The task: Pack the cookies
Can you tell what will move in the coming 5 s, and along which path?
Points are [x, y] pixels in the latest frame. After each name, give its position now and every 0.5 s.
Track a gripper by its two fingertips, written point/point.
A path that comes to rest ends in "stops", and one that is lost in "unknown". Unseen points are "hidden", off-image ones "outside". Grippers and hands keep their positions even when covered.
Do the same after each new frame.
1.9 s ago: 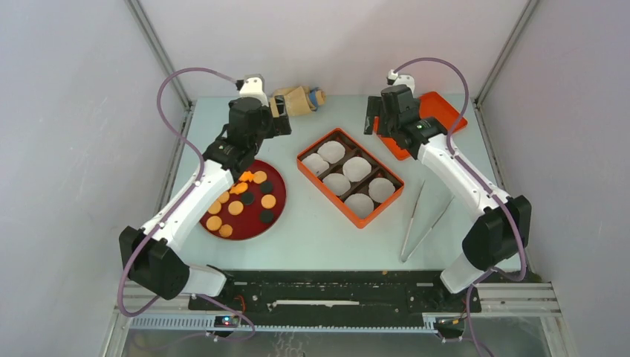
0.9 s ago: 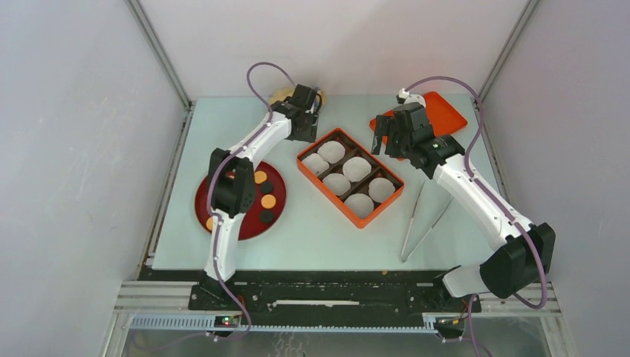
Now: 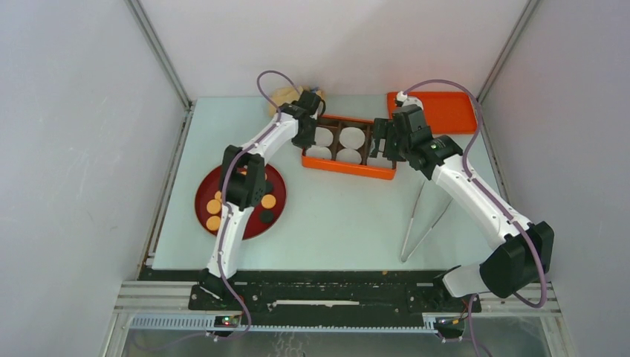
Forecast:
orange compartment box with paper cups: [349, 147] [309, 131] [304, 131] [303, 131] [303, 131] [303, 131] [303, 131] [303, 131] [303, 131] [304, 138] [303, 147]
round dark red plate: [241, 199] [241, 199] [241, 199] [241, 199] [243, 199] [260, 211] [298, 226] [325, 198] [317, 214] [313, 222] [313, 222]
black round cookie: [267, 186] [267, 186] [267, 186] [267, 186] [268, 186] [283, 195] [318, 205] [347, 184] [338, 198] [334, 205] [334, 205]
golden round cookie: [268, 201] [268, 201] [268, 201] [268, 201] [269, 201] [288, 209] [326, 219] [352, 197] [344, 212] [341, 219] [341, 219]
black round cookie: [267, 216] [267, 216] [267, 216] [267, 216] [268, 216] [290, 224] [332, 233] [353, 212] [347, 228] [345, 235] [345, 235]
black round cookie: hidden [247, 197] [247, 197] [247, 197] [248, 198] [266, 209] [304, 222] [331, 196] [322, 211] [318, 219] [318, 219]
orange fish-shaped cookie: hidden [238, 188] [238, 188] [238, 188] [240, 188] [255, 201] [291, 217] [319, 188] [310, 204] [306, 212] [306, 212]
left gripper: [297, 144]/[309, 146] [262, 138]/[273, 137] [259, 134]/[275, 132] [264, 109]/[273, 108] [250, 121]/[258, 118] [250, 123]/[259, 121] [281, 113]/[290, 113] [298, 99]/[308, 100] [302, 122]/[313, 123] [301, 148]/[313, 147] [297, 155]/[308, 154]
right gripper: [373, 157]/[389, 160] [350, 170]/[366, 170] [316, 191]/[332, 186] [288, 195]/[302, 189] [287, 198]/[295, 195] [304, 205]/[309, 203] [342, 210]/[347, 209] [368, 193]/[375, 193] [359, 201]/[375, 201] [363, 175]/[382, 176] [380, 145]/[397, 148]

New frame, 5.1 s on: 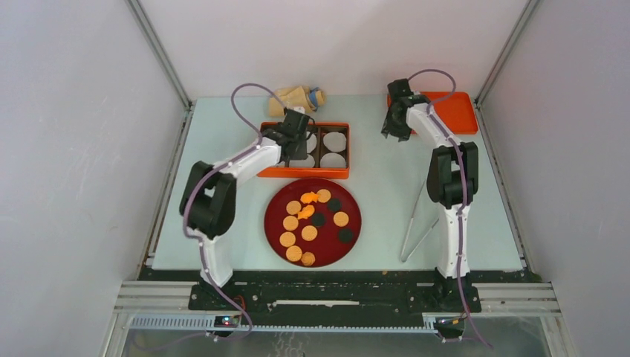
flat orange lid: [432, 112] [432, 112] [432, 112] [432, 112] [432, 112] [432, 112] [422, 120] [393, 143] stops
left gripper: [295, 157]/[306, 156] [308, 133]/[318, 134] [306, 153]/[315, 154] [303, 149]/[313, 150] [302, 147]/[312, 148] [302, 149]/[312, 150] [303, 150]/[313, 151] [305, 153]/[315, 154] stops
right gripper: [385, 136]/[402, 140] [392, 124]/[408, 131] [387, 135]/[401, 139] [380, 137]/[395, 142] [399, 124]/[418, 132] [399, 127]/[416, 136] [392, 140]/[409, 147] [369, 172]/[387, 175] [385, 173]/[407, 177] [402, 202]/[425, 207] [408, 210]/[414, 211]

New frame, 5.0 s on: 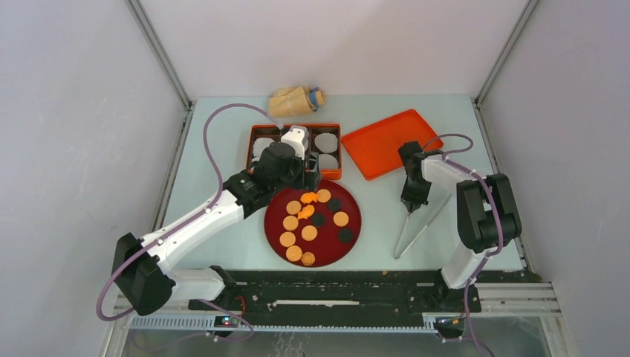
metal tongs: [417, 219] [409, 193] [398, 183] [397, 181] [397, 180] [398, 180] [398, 179] [393, 176] [378, 175] [363, 191] [357, 210]
left gripper: [308, 154]/[318, 155] [310, 155]/[320, 156] [312, 157]/[322, 159] [313, 158]/[323, 160] [313, 158]/[323, 160] [313, 158]/[323, 160] [320, 147]/[329, 149] [339, 117]/[347, 118] [330, 115]/[340, 116] [297, 130]/[309, 130] [291, 135]/[301, 134]
right gripper: [408, 210]/[413, 211] [395, 183]/[401, 183] [384, 175]/[390, 174] [381, 175]/[397, 174] [381, 178]/[408, 178] [387, 196]/[412, 196] [391, 192]/[411, 193] [389, 186]/[406, 185] [379, 189]/[395, 186] [365, 209]/[380, 203] [361, 228]/[375, 219]

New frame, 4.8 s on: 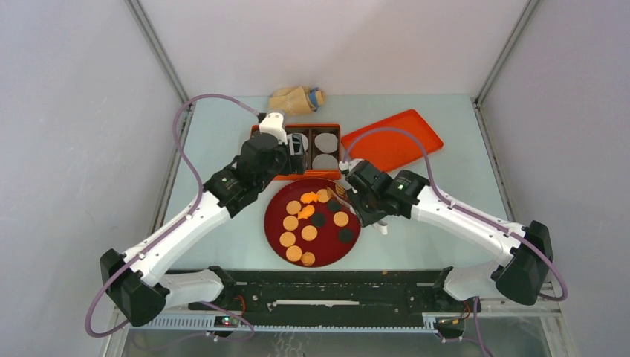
metal tongs: [357, 208] [355, 215] [355, 218] [341, 165] [341, 150] [337, 151] [337, 153] [353, 215] [362, 239] [345, 192] [316, 159]
black round cookie: [334, 205] [334, 205] [335, 204] [324, 146] [328, 136] [326, 143] [326, 143] [326, 143] [326, 143] [326, 143] hidden
golden round cookie: [341, 219] [341, 219] [341, 219] [341, 219] [341, 219] [341, 219] [341, 219] [341, 219] [342, 217] [325, 168] [301, 145]
left gripper: [291, 135]/[301, 134] [289, 135]/[299, 134] [290, 135]/[300, 134] [288, 138]/[298, 137] [287, 137]/[296, 136] [286, 137]/[296, 136] [286, 137]/[296, 136] [286, 137]/[296, 136] [287, 138]/[297, 137] [282, 138]/[292, 137] [273, 139]/[282, 137]
right gripper: [362, 226]/[376, 217] [359, 234]/[373, 225] [360, 233]/[372, 226] [343, 183]/[356, 177] [342, 161]/[354, 155] [338, 164]/[352, 158] [338, 168]/[353, 162] [357, 237]/[372, 227] [364, 256]/[377, 248] [349, 213]/[362, 206] [317, 172]/[330, 166]

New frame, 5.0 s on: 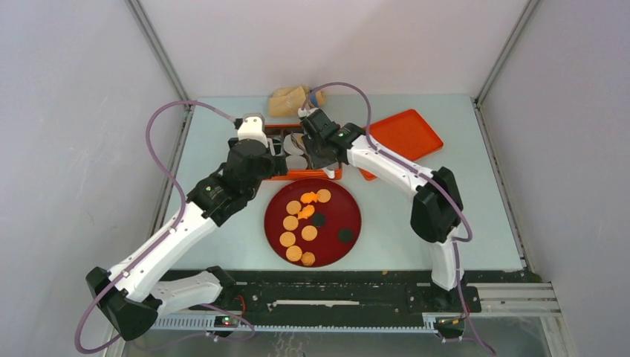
metal tongs: [313, 157] [309, 154] [310, 153] [341, 205] [361, 242] [367, 250] [360, 237] [333, 193] [289, 149] [291, 153] [294, 153]
black round cookie: [345, 235] [345, 235] [345, 235] [345, 235] [345, 234] [347, 232] [337, 216] [312, 175] [269, 146] stops
left gripper: [272, 139]/[282, 137] [270, 136]/[280, 134] [269, 138]/[279, 136] [272, 139]/[282, 138] [274, 141]/[284, 139] [274, 142]/[284, 140] [268, 142]/[278, 139] [253, 140]/[263, 137] [237, 134]/[246, 131] [240, 132]/[249, 129] [243, 132]/[252, 129]
right gripper: [314, 169]/[327, 163] [311, 165]/[324, 159] [312, 167]/[327, 159] [346, 226]/[360, 216] [367, 265]/[381, 254] [373, 271]/[385, 262] [365, 259]/[377, 250] [339, 213]/[352, 205] [292, 163]/[305, 155] [294, 167]/[307, 159] [299, 168]/[311, 162]

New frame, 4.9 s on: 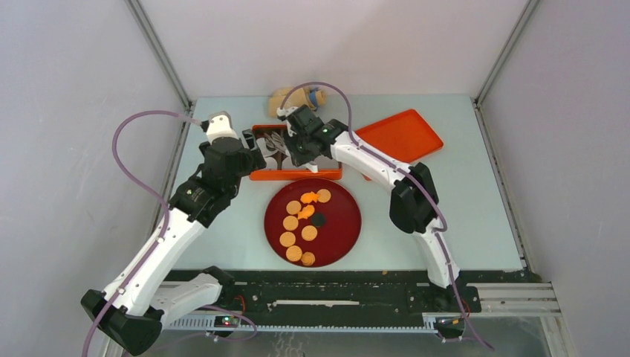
metal tongs: [291, 152] [315, 167] [342, 224] [343, 237] [335, 232] [334, 235] [332, 230] [326, 209] [332, 223] [333, 236] [333, 235]
left gripper: [242, 132]/[251, 129] [250, 131]/[259, 129] [255, 132]/[265, 128] [255, 134]/[265, 129] [251, 135]/[260, 131] [248, 136]/[257, 132] [244, 137]/[253, 133] [243, 138]/[253, 134] [243, 138]/[253, 135] [239, 140]/[249, 136] [237, 140]/[247, 136]
right gripper: [295, 166]/[307, 160] [324, 189]/[337, 180] [350, 247]/[361, 236] [351, 260]/[362, 249] [342, 253]/[354, 242] [341, 255]/[353, 244] [340, 251]/[352, 239] [334, 230]/[347, 219] [340, 244]/[352, 234] [339, 257]/[352, 246] [340, 256]/[352, 245]

